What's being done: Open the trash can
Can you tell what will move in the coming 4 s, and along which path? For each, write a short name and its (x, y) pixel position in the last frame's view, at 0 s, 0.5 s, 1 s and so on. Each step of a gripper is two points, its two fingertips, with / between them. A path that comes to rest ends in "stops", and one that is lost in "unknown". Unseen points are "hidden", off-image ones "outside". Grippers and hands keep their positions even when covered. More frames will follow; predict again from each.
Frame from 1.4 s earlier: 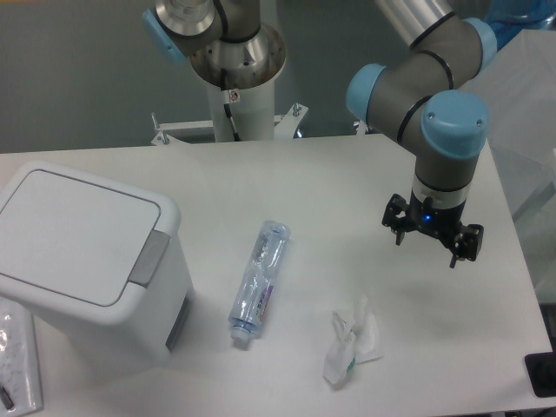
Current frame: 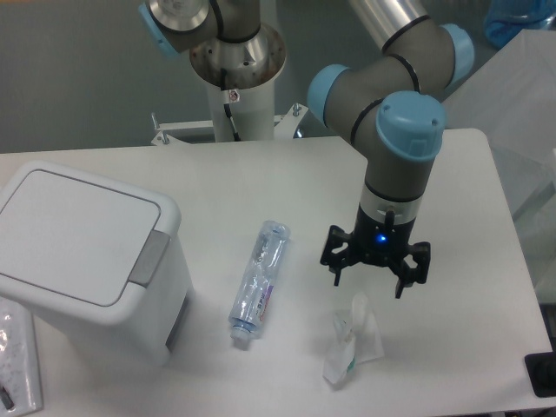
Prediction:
white trash can lid: (73, 236) (73, 236) (73, 236) (73, 236) (73, 236) (16, 194) (7, 191) stops
gripper: (398, 292)/(342, 282) (331, 294)/(271, 276) (252, 297)/(188, 276) (225, 289)/(160, 269) (222, 289)/(160, 269) (222, 289)/(160, 270) (223, 289)/(160, 269) (284, 295)/(222, 276) (387, 275)/(330, 265)

